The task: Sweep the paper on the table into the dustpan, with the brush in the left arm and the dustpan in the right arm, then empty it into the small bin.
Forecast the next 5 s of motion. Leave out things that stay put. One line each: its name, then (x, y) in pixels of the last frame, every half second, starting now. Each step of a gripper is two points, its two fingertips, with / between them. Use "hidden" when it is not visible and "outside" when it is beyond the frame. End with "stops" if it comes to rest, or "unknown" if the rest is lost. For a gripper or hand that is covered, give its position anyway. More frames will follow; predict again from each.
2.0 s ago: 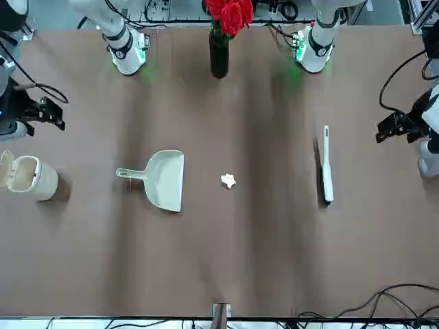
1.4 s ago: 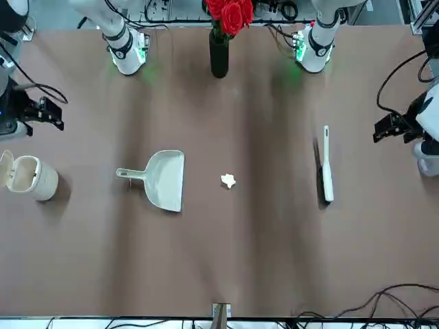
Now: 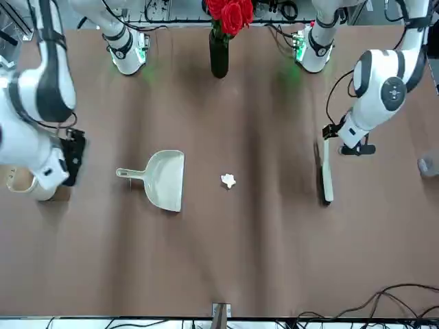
pale green dustpan: (160, 180) (160, 180) (160, 180) (160, 180) (160, 180) (160, 180) (160, 180) (161, 179) (162, 176) (167, 175) (181, 174)
pale hand brush with black bristles: (327, 169) (327, 169) (327, 169) (327, 169) (327, 171) (326, 181) (305, 182) (272, 174) (254, 169) (243, 164) (242, 164)
left gripper: (74, 169)/(78, 151) (97, 174)/(98, 158) (119, 179)/(119, 165) (128, 179)/(128, 169) (131, 178)/(131, 171) (132, 178)/(132, 171) (132, 178)/(132, 171) (134, 178)/(134, 172) (137, 177)/(137, 171) (144, 175)/(144, 169) (159, 171)/(160, 165)
right gripper: (324, 139)/(336, 136) (322, 142)/(334, 140) (319, 145)/(332, 145) (321, 145)/(330, 145) (323, 147)/(330, 147) (322, 154)/(329, 154) (301, 156)/(308, 156) (268, 153)/(275, 153) (252, 149)/(259, 149) (242, 145)/(249, 146) (240, 145)/(247, 146)

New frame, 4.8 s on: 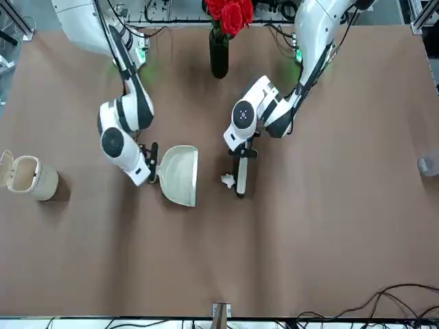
pale green dustpan: (174, 175) (190, 173) (197, 170) (200, 169) (201, 169) (199, 171) (191, 176) (186, 178) (181, 181) (168, 185) (152, 200)
pale hand brush with black bristles: (243, 164) (241, 164) (235, 162) (228, 161) (220, 158) (210, 151) (213, 156) (260, 174) (307, 192) (343, 195) (346, 189)
crumpled white paper: (228, 180) (228, 180) (224, 178) (218, 175) (211, 173) (200, 173) (194, 178) (188, 181) (182, 183) (167, 186) (150, 201)
left gripper: (152, 173)/(153, 167) (170, 169)/(171, 162) (179, 165)/(180, 159) (182, 164)/(183, 158) (183, 163)/(185, 157) (181, 164)/(182, 158) (172, 169)/(174, 162) (163, 167)/(165, 161) (153, 166)/(156, 159) (137, 164)/(140, 158) (125, 168)/(129, 163)
right gripper: (241, 145)/(248, 145) (239, 145)/(246, 146) (233, 143)/(240, 144) (227, 142)/(234, 142) (218, 138)/(225, 139) (209, 130)/(216, 131) (213, 134)/(219, 134) (256, 149)/(263, 149) (300, 165)/(307, 164) (337, 167)/(344, 166) (343, 163)/(350, 163)

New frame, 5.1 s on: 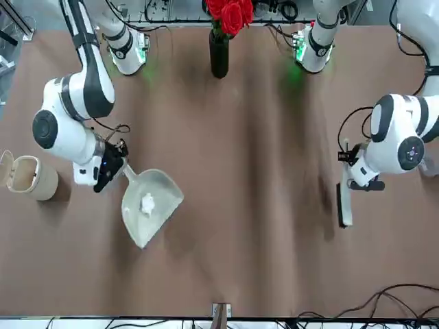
pale green dustpan: (149, 204) (125, 217) (97, 220) (72, 218) (46, 215) (29, 203) (31, 190) (33, 178) (34, 172) (37, 169) (36, 165)
pale hand brush with black bristles: (345, 188) (333, 185) (331, 184) (329, 184) stops
crumpled white paper: (147, 204) (126, 217) (100, 222) (74, 221) (48, 218) (28, 204) hidden hidden hidden hidden hidden
left gripper: (123, 169)/(128, 164) (116, 171)/(123, 169) (106, 173)/(114, 175) (90, 176)/(96, 179) (71, 178)/(77, 182) (52, 172)/(57, 177) (52, 165)/(57, 170) (52, 156)/(57, 162) (50, 150)/(56, 156) (49, 144)/(54, 151) (43, 136)/(48, 143)
right gripper: (342, 162)/(350, 162) (332, 161)/(339, 162) (330, 161)/(336, 161) (327, 161)/(334, 162) (324, 162)/(333, 162) (332, 164)/(335, 158) (346, 168)/(347, 158) (362, 164)/(361, 153) (374, 149)/(373, 136) (380, 132)/(380, 117) (380, 122)/(381, 106)

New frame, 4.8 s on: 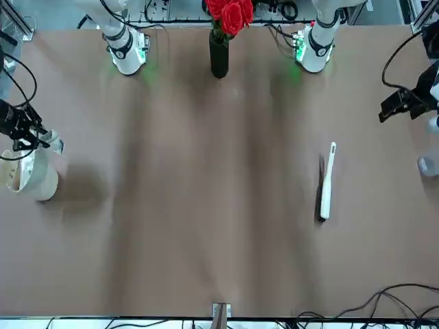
pale green dustpan: (36, 167) (37, 163) (36, 161) (36, 158) (37, 156) (35, 153) (33, 152) (39, 159) (64, 171) (82, 175) (96, 177)
left gripper: (44, 138)/(49, 145) (42, 133)/(47, 141) (39, 129)/(45, 137) (37, 126)/(43, 134) (36, 123)/(42, 130) (33, 120)/(39, 127) (31, 119)/(37, 126) (44, 121)/(50, 127) (74, 121)/(82, 125) (77, 141)/(82, 141) (71, 166)/(73, 161)
right gripper: (381, 122)/(381, 106) (380, 122)/(381, 106) (379, 126)/(380, 110) (378, 131)/(379, 115) (378, 132)/(379, 116) (377, 132)/(379, 117) (379, 133)/(381, 117) (382, 134)/(383, 119) (382, 135)/(383, 120) (384, 138)/(385, 123) (385, 141)/(387, 126)

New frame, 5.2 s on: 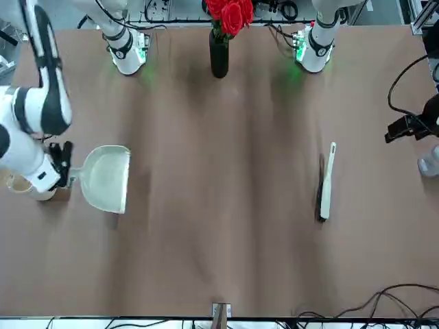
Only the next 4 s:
pale green dustpan: (102, 178) (119, 178) (129, 177) (135, 177) stops
left gripper: (69, 176)/(70, 169) (89, 178)/(89, 172) (102, 177)/(102, 171) (108, 177)/(108, 170) (106, 180)/(107, 168) (91, 183)/(94, 167) (63, 185)/(71, 168) (50, 182)/(65, 166) (47, 159)/(48, 144)
right gripper: (386, 143)/(388, 127) (376, 141)/(378, 126) stops

